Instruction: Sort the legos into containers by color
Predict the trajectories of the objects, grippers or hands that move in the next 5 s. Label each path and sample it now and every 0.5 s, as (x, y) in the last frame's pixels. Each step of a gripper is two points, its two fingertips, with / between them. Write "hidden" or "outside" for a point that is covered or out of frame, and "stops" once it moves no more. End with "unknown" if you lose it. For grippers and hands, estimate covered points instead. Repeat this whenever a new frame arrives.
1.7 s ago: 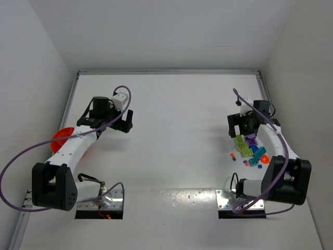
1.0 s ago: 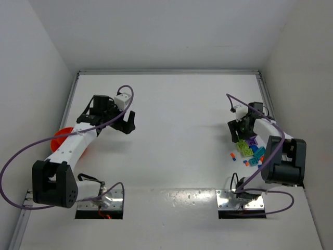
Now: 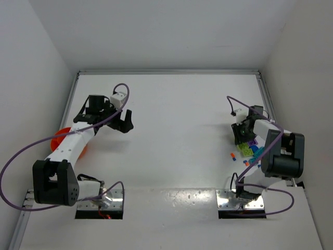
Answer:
lime green lego brick: hidden (217, 116) (184, 117) (159, 122) (153, 124) (151, 125) (149, 126) (149, 126) hidden hidden hidden
robot's left gripper: (119, 120)/(133, 127) (122, 117)/(134, 121) (134, 113)/(141, 113) (145, 118)/(151, 118) (147, 121)/(152, 120) (148, 124)/(152, 123) (150, 124)/(152, 124) (142, 120)/(144, 120) (89, 112)/(93, 111) (48, 129)/(53, 126) (42, 150)/(47, 147)
robot's right gripper: (236, 143)/(241, 141) (224, 126)/(228, 124) (181, 121)/(184, 118) (160, 125)/(162, 121) (155, 129)/(157, 124) (153, 130)/(155, 125) (152, 130)/(155, 125) (159, 129)/(164, 119) (176, 124)/(183, 115) (176, 126)/(183, 117) (172, 125)/(178, 116)

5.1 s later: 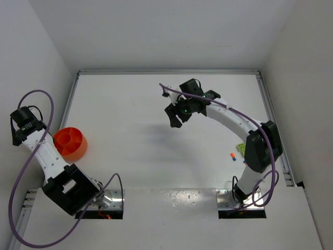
robot's left gripper: (43, 149)/(48, 147) (46, 148)/(51, 145) (49, 147)/(53, 145) (46, 147)/(59, 142) (52, 108)/(68, 109) (113, 105)/(125, 112) (127, 109)/(137, 117) (129, 109)/(139, 117) (128, 110)/(138, 116) (128, 109)/(138, 116) (122, 106)/(133, 111)
robot's right gripper: (172, 125)/(178, 117) (172, 126)/(178, 117) (172, 126)/(178, 117) (172, 126)/(179, 118) (198, 126)/(206, 120) (233, 140)/(242, 135) (242, 149)/(247, 138) (241, 158)/(240, 144) (240, 157)/(238, 143) (240, 154)/(239, 146) (225, 135)/(226, 130)

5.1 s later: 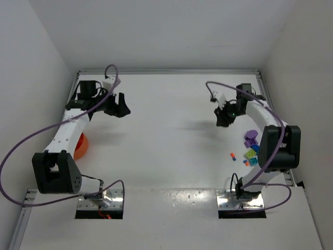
lime green lego brick: hidden (191, 108) (179, 103) (174, 103) hidden hidden (171, 102) (177, 98) (185, 90) (188, 78) (188, 78)
robot's left gripper: (120, 108)/(131, 112) (130, 109)/(139, 113) (161, 103)/(171, 108) (161, 100)/(172, 103) (164, 99)/(175, 101) (164, 100)/(173, 102) (167, 101)/(172, 102) (163, 108)/(165, 108) (150, 112)/(158, 115) (146, 103)/(157, 107) (139, 101)/(149, 103)
robot's right gripper: (217, 124)/(220, 120) (196, 104)/(198, 107) (175, 97)/(175, 103) (171, 98)/(171, 104) (168, 100)/(169, 106) (168, 99)/(168, 105) (167, 99)/(168, 105) (172, 94)/(172, 104) (188, 94)/(194, 101) (194, 78)/(206, 77) (187, 81)/(197, 76)

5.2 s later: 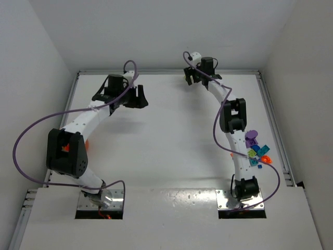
lime green lego brick: (188, 78) (187, 78) (186, 79) (179, 94) (166, 97) (159, 107) (153, 111) (149, 112) (147, 112) (137, 108) hidden
robot's left gripper: (138, 102)/(148, 103) (137, 98)/(146, 99) (137, 99)/(146, 99) (140, 105)/(148, 105) (147, 111)/(153, 110) (148, 111)/(152, 107) (147, 110)/(149, 105) (148, 112)/(149, 108) (147, 111)/(148, 109) (138, 107)/(139, 106) (92, 103)/(97, 101)
robot's right gripper: (187, 79)/(197, 73) (184, 81)/(193, 77) (186, 81)/(189, 79) (182, 94)/(184, 91) (168, 101)/(170, 98) (161, 109)/(162, 105) (155, 114)/(156, 110) (152, 114)/(152, 110) (149, 114)/(150, 110) (157, 116)/(160, 106) (179, 126)/(185, 116)

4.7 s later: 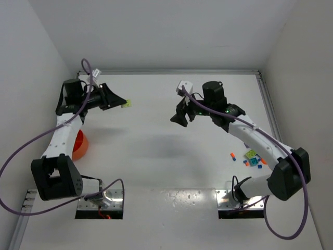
lime green lego brick: (126, 104) hidden (54, 144) (54, 144) (53, 143) (54, 143) (60, 147) (60, 147) (60, 147) (60, 147) hidden
robot's left gripper: (123, 101)/(126, 101) (65, 115)/(71, 113) (50, 140)/(55, 137) (52, 144)/(56, 141) (50, 142)/(55, 140) (52, 142)/(57, 140) (48, 141)/(58, 137) (49, 105)/(67, 105) (115, 101)/(127, 108) (119, 86)/(135, 93) (116, 96)/(131, 99)
robot's right gripper: (171, 119)/(176, 107) (182, 127)/(188, 119) (182, 126)/(188, 119) (181, 122)/(187, 116) (181, 122)/(187, 115) (181, 122)/(187, 115) (181, 122)/(187, 116) (202, 122)/(209, 116) (239, 147)/(247, 140) (245, 152)/(251, 145) (243, 156)/(254, 150)

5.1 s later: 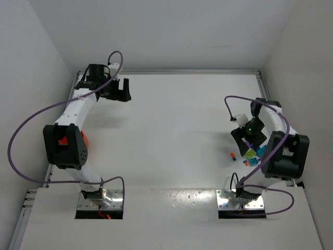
lime green lego brick: (251, 154) (250, 154) (250, 154) (249, 154) (248, 153) (246, 153) (221, 131) (194, 115) (178, 110) (172, 113) (169, 117)
robot's left gripper: (116, 95)/(131, 98) (115, 92)/(130, 94) (115, 92)/(129, 93) (114, 92)/(129, 92) (114, 92)/(128, 93) (114, 92)/(129, 92) (116, 97)/(129, 97) (147, 106)/(157, 120) (161, 112)/(167, 128) (163, 111)/(168, 127) (163, 108)/(168, 124)
robot's right gripper: (243, 156)/(254, 150) (242, 156)/(255, 150) (242, 161)/(257, 155) (242, 161)/(257, 155) (243, 158)/(254, 154) (242, 157)/(251, 153) (219, 131)/(227, 130) (190, 112)/(195, 116) (176, 106)/(177, 112) (171, 110)/(171, 116) (168, 113)/(168, 119)

